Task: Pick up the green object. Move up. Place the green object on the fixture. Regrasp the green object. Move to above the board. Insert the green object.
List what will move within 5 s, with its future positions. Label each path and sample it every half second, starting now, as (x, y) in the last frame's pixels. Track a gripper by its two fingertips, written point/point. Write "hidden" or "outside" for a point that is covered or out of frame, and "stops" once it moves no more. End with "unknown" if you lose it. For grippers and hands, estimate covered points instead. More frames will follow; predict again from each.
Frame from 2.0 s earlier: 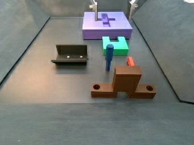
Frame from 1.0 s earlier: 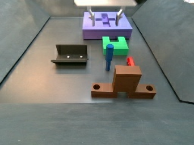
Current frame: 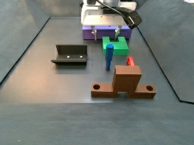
green U-shaped block: (115, 46) (116, 46) (116, 45) (117, 45) (117, 45) (118, 45) (118, 42) (117, 34) (106, 24) (95, 13) (88, 11)
gripper: (95, 39)/(113, 39) (96, 41)/(113, 41) (97, 42)/(114, 41) (102, 41)/(110, 41) (102, 42)/(110, 41) (103, 41)/(111, 41) (102, 36)/(111, 36) (102, 30)/(110, 30) (89, 18)/(98, 18) (80, 5)/(89, 5) (73, 0)/(82, 1)

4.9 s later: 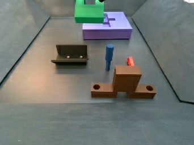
green U-shaped block: (89, 11) (81, 10) (77, 19) (74, 29) (71, 38) (70, 45) (68, 48) stops
gripper: (74, 1)/(84, 2) outside/(76, 1) (62, 7)/(72, 8) (58, 18)/(69, 18) (55, 28)/(66, 28) (56, 36)/(66, 36) (54, 39)/(64, 39) (44, 32)/(66, 33) (39, 30)/(62, 29) (35, 30)/(59, 28) (36, 28)/(61, 27)

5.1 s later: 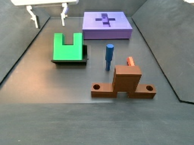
green U-shaped block: (68, 48) (68, 48) (68, 48) (69, 47) (69, 47) (69, 47) (64, 31) (57, 0) hidden hidden hidden
gripper: (38, 27)/(62, 26) (45, 37)/(67, 35) (48, 42)/(70, 41) (54, 41)/(64, 41) (54, 42)/(64, 41) (55, 42)/(64, 41) (48, 27)/(59, 26) outside outside outside outside

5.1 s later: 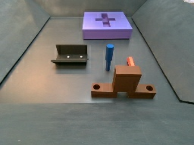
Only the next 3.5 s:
green U-shaped block: hidden hidden (109, 0) (107, 4) (106, 9) (105, 9) (106, 10) (107, 12)
gripper: outside outside outside outside (93, 3)/(101, 3) (93, 3)/(101, 3) (94, 4)/(101, 4) (95, 6)/(103, 6)

